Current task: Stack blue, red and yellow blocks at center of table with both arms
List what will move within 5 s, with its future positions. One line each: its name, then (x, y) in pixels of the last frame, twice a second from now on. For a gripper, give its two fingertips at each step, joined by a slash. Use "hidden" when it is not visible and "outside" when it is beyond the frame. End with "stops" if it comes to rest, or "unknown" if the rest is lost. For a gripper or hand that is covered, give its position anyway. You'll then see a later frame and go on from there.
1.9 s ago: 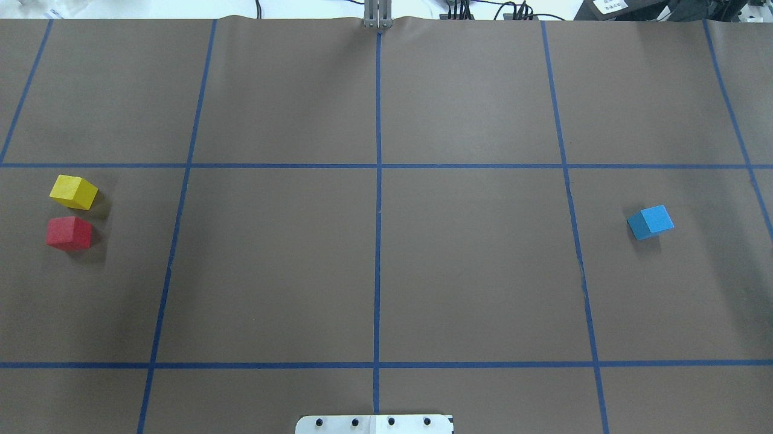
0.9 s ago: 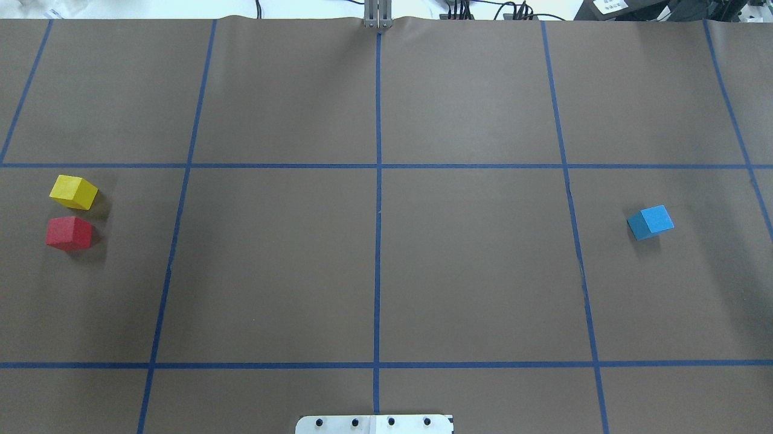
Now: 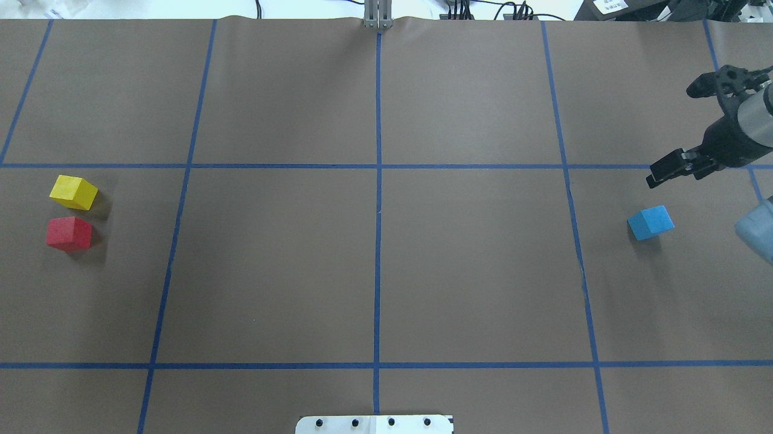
blue block: (650, 222) (650, 222) (650, 222) (650, 222) (650, 222) (650, 222) (649, 222) (638, 207) (592, 163) (472, 157) (399, 170)
robot's right gripper: (650, 180)/(693, 172) (644, 206)/(686, 197) (648, 218)/(687, 206) (641, 228)/(679, 215) (641, 233)/(678, 220) (636, 233)/(673, 220) (629, 229)/(665, 216) (629, 215)/(650, 208) (578, 156)/(601, 152) (459, 145)/(486, 142) (377, 183)/(403, 181)

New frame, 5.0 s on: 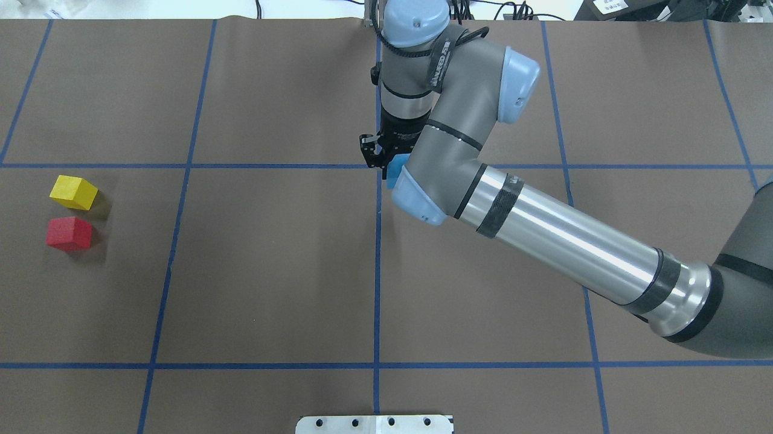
blue block: (400, 170) (383, 196) (380, 200) stops
robot's left gripper: outside outside outside outside outside outside/(2, 151) (8, 209)/(59, 205) (27, 225)/(73, 221) (41, 233)/(86, 230) (50, 236)/(91, 233) (62, 234)/(88, 233)
robot's right gripper: (378, 183)/(404, 181) (371, 196)/(396, 195) (369, 200)/(394, 199) (363, 205)/(393, 204) (356, 172)/(401, 173) (411, 115)/(459, 121) (482, 112)/(529, 114) (492, 116)/(539, 116) (494, 118)/(541, 118) (496, 124)/(543, 124) (495, 126)/(542, 125)

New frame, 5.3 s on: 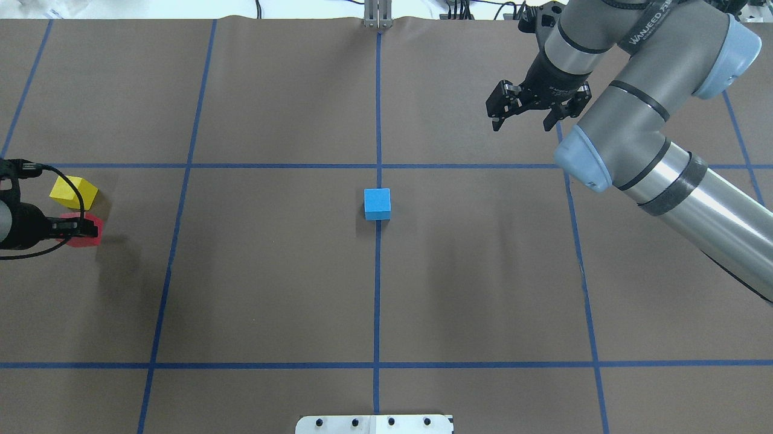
red block: (80, 229) (112, 213) (236, 203) (294, 201) (337, 200) (375, 198) stops
robot's left gripper: (69, 232)/(95, 231) (104, 210)/(135, 209) (229, 198)/(260, 197) (309, 204)/(339, 201) (357, 201)/(384, 198) (362, 201)/(389, 198) (363, 197)/(390, 196) (363, 194)/(389, 194) (363, 193)/(389, 193) (355, 192)/(394, 191) (354, 180)/(400, 178)
robot's right gripper: (495, 126)/(542, 125) (495, 124)/(542, 124) (500, 125)/(546, 125) (534, 117)/(580, 114) (622, 101)/(668, 97) (649, 99)/(695, 96) stops

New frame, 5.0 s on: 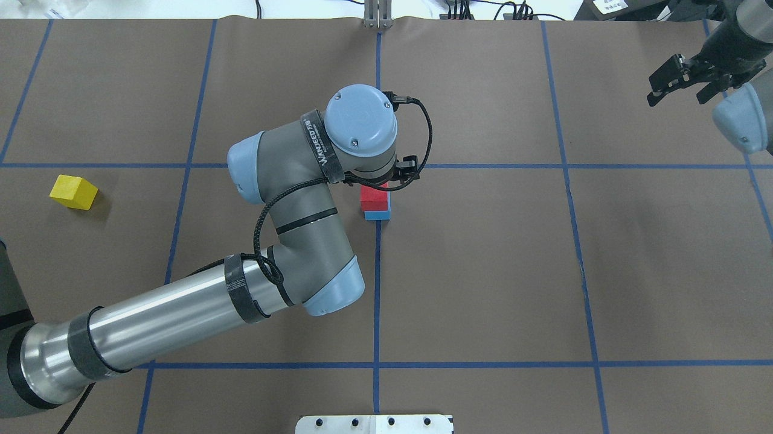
yellow block: (74, 192) (74, 192) hidden (74, 192) (74, 192) (74, 192) (74, 192) (74, 192) (74, 192) (78, 189) (123, 155)
robot's left gripper: (354, 180)/(400, 179) (289, 151)/(342, 152) (113, 127)/(169, 137) (31, 137)/(82, 150) (34, 149)/(79, 161) (35, 156)/(78, 168) (35, 160)/(77, 170) (50, 173)/(92, 183) (54, 183)/(95, 193) (59, 187)/(92, 194) (85, 172)/(109, 176)

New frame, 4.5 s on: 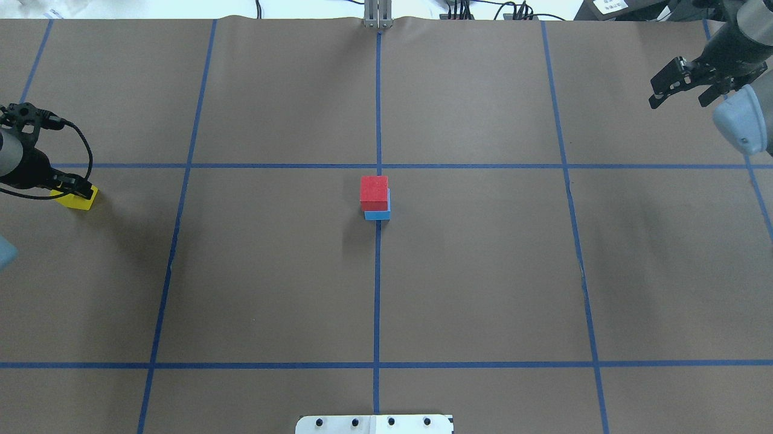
yellow block: (74, 192) (118, 159) (173, 131) (273, 152) (348, 171) (373, 178) stops
robot's left gripper: (56, 186)/(92, 194) (80, 177)/(104, 181) (161, 128)/(192, 130) (294, 153)/(326, 152) (353, 173)/(383, 172) (360, 180)/(389, 179) (361, 177)/(390, 176) (361, 177)/(389, 176) (359, 178)/(387, 177) (361, 177)/(389, 176) (355, 176)/(395, 175)

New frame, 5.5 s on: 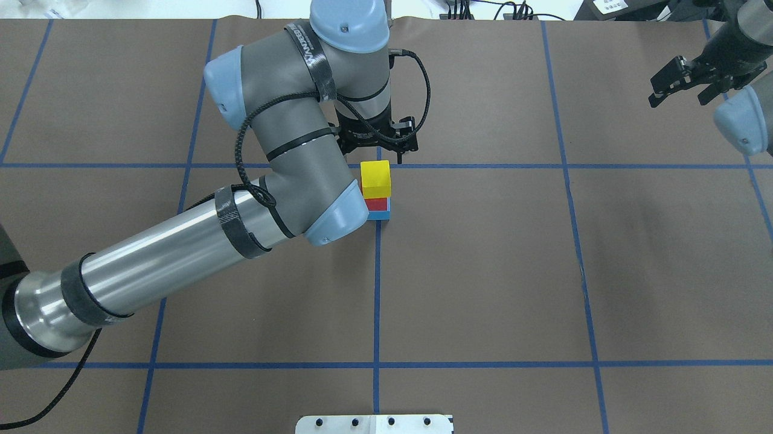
robot's left gripper: (347, 162)/(396, 160) (249, 154)/(303, 154) (32, 129)/(87, 144) outside outside outside outside stops
robot's right gripper: (652, 102)/(698, 99) (658, 92)/(704, 90) (701, 87)/(750, 85) outside outside outside outside outside outside outside outside

